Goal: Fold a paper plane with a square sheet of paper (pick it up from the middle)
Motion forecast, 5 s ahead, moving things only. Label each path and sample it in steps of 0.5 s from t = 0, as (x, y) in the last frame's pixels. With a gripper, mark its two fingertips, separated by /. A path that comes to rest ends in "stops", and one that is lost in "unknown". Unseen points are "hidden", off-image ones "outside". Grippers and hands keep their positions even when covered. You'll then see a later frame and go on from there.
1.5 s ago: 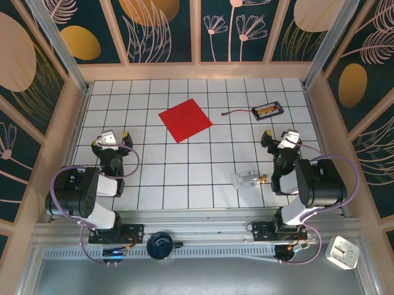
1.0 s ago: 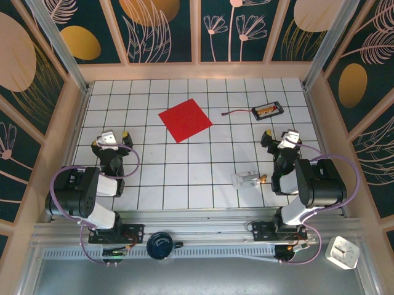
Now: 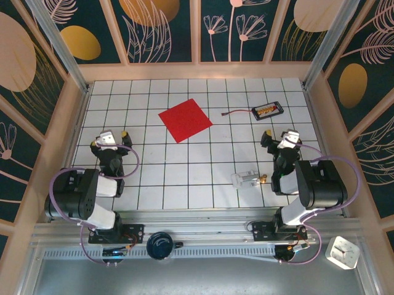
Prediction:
red square paper sheet: (185, 120) (185, 120) (185, 120) (185, 123) (183, 127) (185, 137) (187, 143) stops
robot's left gripper: (99, 138)/(121, 132) (93, 128)/(113, 118) (149, 120)/(168, 117) (168, 117)/(182, 118) (172, 131)/(186, 133) (175, 153)/(189, 155) (182, 133)/(199, 141) (181, 133)/(196, 146) (178, 135)/(192, 147) stops
robot's right gripper: (270, 131)/(291, 136) (288, 107)/(308, 119) (227, 127)/(247, 129) (223, 127)/(241, 128) (225, 127)/(243, 129) (226, 129)/(244, 132) (236, 126)/(253, 130) (240, 132)/(257, 136) stops

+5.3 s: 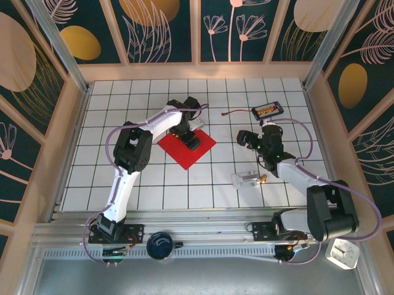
red square paper sheet: (187, 143) (187, 143) (190, 142) (193, 140) (196, 145) (197, 157) (197, 160) (197, 161) (196, 161) stops
robot's left gripper: (179, 138)/(192, 148) (180, 139)/(191, 148) (188, 144)/(192, 146) (190, 138)/(192, 138) (194, 147)/(195, 147) (194, 159)/(196, 158) (192, 162)/(195, 160) (191, 162)/(198, 160) (190, 162)/(196, 161) (190, 162)/(193, 161) (190, 162)/(192, 162)
robot's right gripper: (242, 134)/(259, 138) (242, 134)/(259, 138) (242, 134)/(259, 138) (226, 135)/(239, 137) (218, 141)/(228, 144) (209, 150)/(215, 152) (204, 157)/(207, 159) (201, 157)/(204, 158) (199, 157)/(202, 158) (202, 155)/(205, 157) (203, 156)/(206, 157)

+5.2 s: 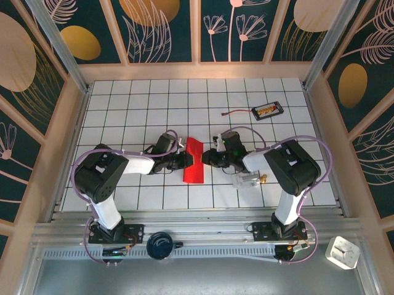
robot's left gripper: (190, 162)/(192, 162) (186, 161)/(193, 160) (179, 161)/(190, 159) (178, 161)/(188, 161) (180, 161)/(190, 160) (183, 160)/(189, 160) (192, 164)/(194, 164) stops
robot's right gripper: (201, 159)/(203, 160) (199, 159)/(201, 160) (199, 159)/(200, 160) (197, 158)/(198, 159) (194, 157)/(195, 158) (195, 156)/(195, 156) (209, 155)/(210, 156) (215, 155)/(217, 155) (209, 150)/(211, 151) stops

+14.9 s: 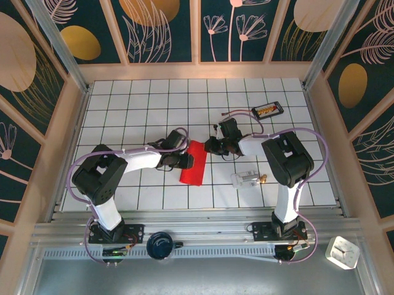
robot's left gripper: (184, 163)/(190, 164) (184, 163)/(188, 163) (184, 163)/(188, 163) (184, 163)/(188, 163) (183, 162)/(188, 163) (183, 162)/(188, 163) (183, 162)/(188, 163) (183, 162)/(188, 163) (181, 162)/(190, 164) (179, 168)/(191, 169) (181, 171)/(187, 172)
robot's right gripper: (205, 149)/(207, 149) (212, 146)/(215, 147) (209, 147)/(212, 148) (205, 149)/(207, 150) (208, 146)/(211, 146) (210, 147)/(212, 147) (208, 147)/(210, 147) (202, 150)/(204, 151) stops

